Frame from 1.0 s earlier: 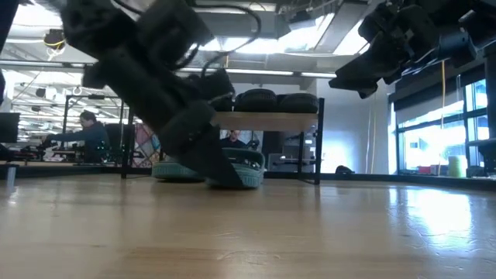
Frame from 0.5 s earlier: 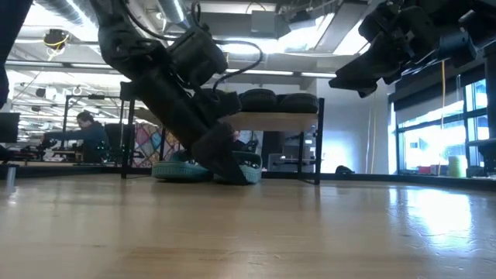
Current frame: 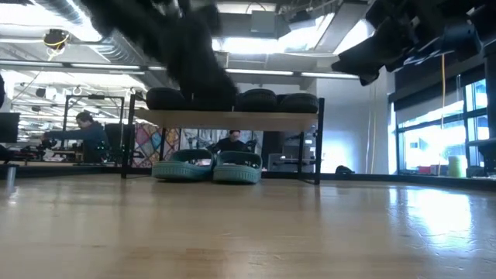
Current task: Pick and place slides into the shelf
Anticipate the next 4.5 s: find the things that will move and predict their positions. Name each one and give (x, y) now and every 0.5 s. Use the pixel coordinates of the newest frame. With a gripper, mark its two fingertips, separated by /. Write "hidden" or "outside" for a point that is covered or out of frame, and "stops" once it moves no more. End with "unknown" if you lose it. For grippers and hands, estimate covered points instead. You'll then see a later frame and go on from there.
robot's left gripper: (236, 103)/(239, 95) (194, 28)/(191, 14) (150, 51)/(143, 36) (135, 63)/(127, 49) (133, 71)/(126, 59) (134, 72)/(128, 65) stops
robot's right gripper: (338, 58)/(331, 67) (353, 50)/(347, 58) (367, 62)/(361, 70) (383, 63)/(375, 71) (389, 69)/(382, 77) (388, 73)/(381, 81) stops

